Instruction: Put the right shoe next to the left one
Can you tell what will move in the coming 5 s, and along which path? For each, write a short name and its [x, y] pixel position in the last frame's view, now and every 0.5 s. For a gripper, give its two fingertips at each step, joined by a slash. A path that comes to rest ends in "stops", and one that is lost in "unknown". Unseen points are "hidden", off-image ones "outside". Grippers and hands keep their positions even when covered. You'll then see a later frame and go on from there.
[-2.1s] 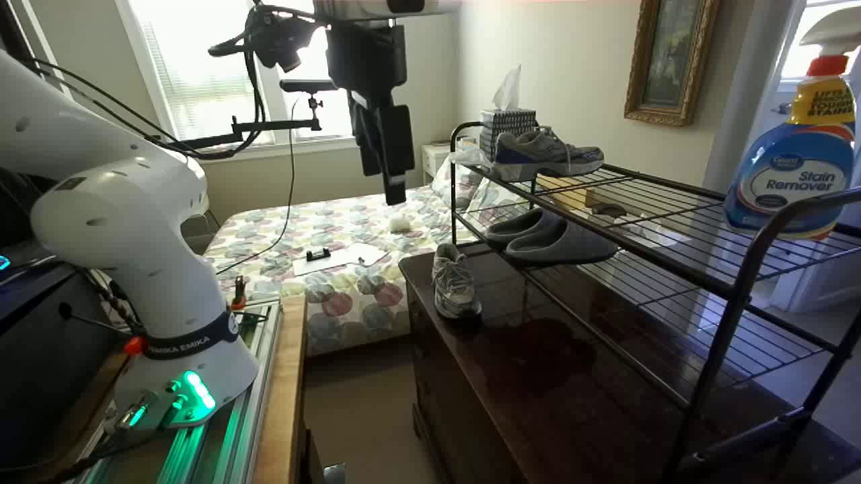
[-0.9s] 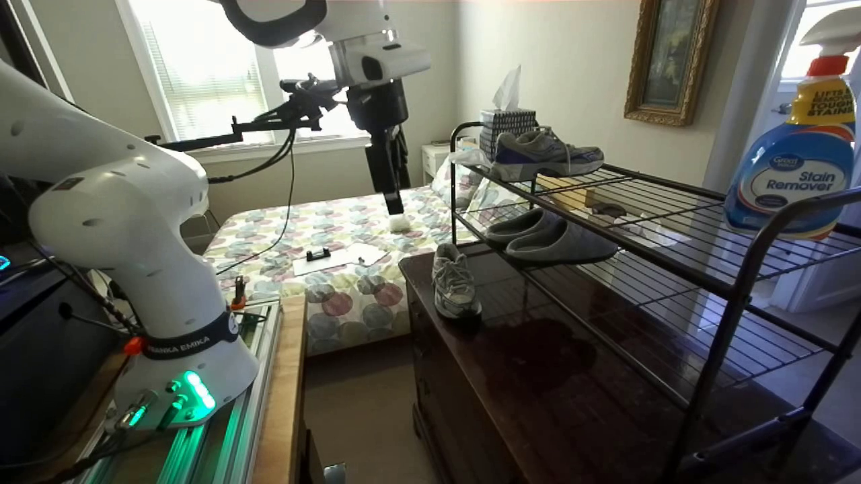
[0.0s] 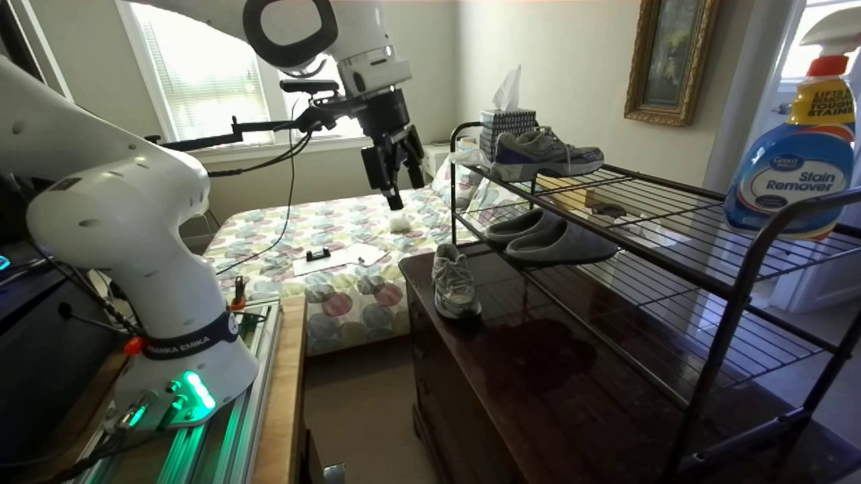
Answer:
gripper: [399, 209]/[420, 189] [372, 231]/[394, 214] [385, 234]/[407, 216] [385, 236]/[409, 219] [378, 241]/[403, 226] [390, 245]/[414, 229] [407, 252]/[435, 238] [410, 255]/[438, 242] [417, 264]/[446, 253] [426, 270]/[451, 260] [435, 271]/[445, 267]

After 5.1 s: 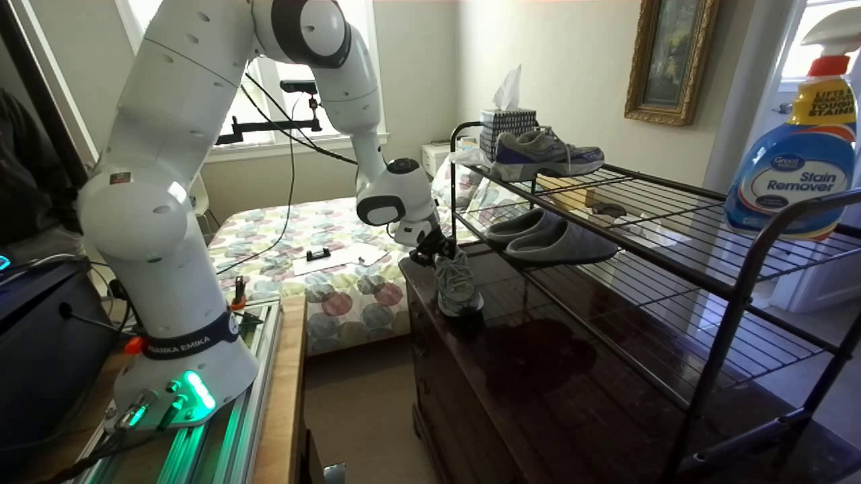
grey and purple running shoe: [457, 282] [452, 282] [425, 288] [422, 268] [421, 231] [425, 228] [424, 211] [433, 178] [458, 157] [475, 150] [492, 142]
gripper: [436, 270]/[444, 268] [428, 270]/[432, 269] [397, 273]/[402, 272] [388, 249]/[393, 248] [387, 215]/[393, 215] [387, 220]/[393, 220] [382, 196]/[389, 196] [378, 174]/[384, 173] [416, 161]/[419, 158] [426, 163]/[428, 160] [448, 155]/[447, 153]

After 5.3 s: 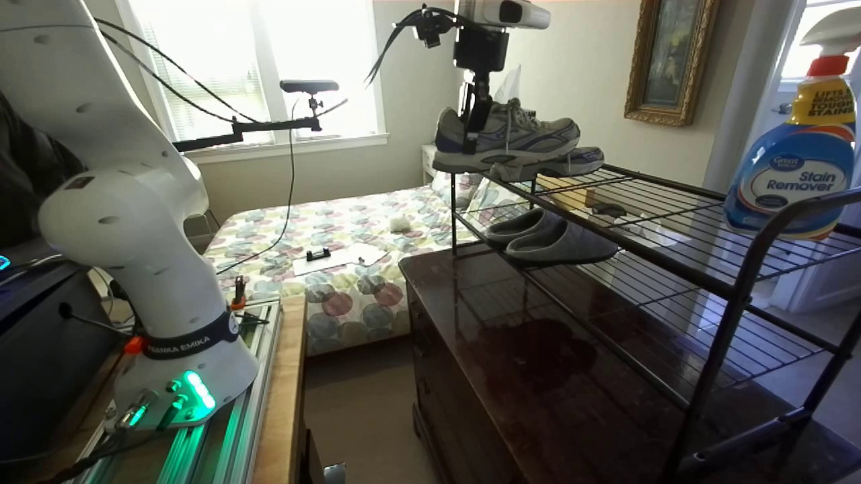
grey and purple running shoe: [502, 138] [537, 141] [553, 144] [561, 147] [563, 151] [564, 155] [565, 159] stops
gripper: [470, 154]/[468, 152] [510, 154]/[508, 152] [528, 156]/[526, 155] [539, 160]/[536, 158] [541, 163]/[539, 161] [544, 167]/[541, 166] [548, 169]/[543, 167] [557, 160]/[544, 154] [560, 122]/[540, 118] [540, 69]/[516, 70] [506, 87]/[488, 84]

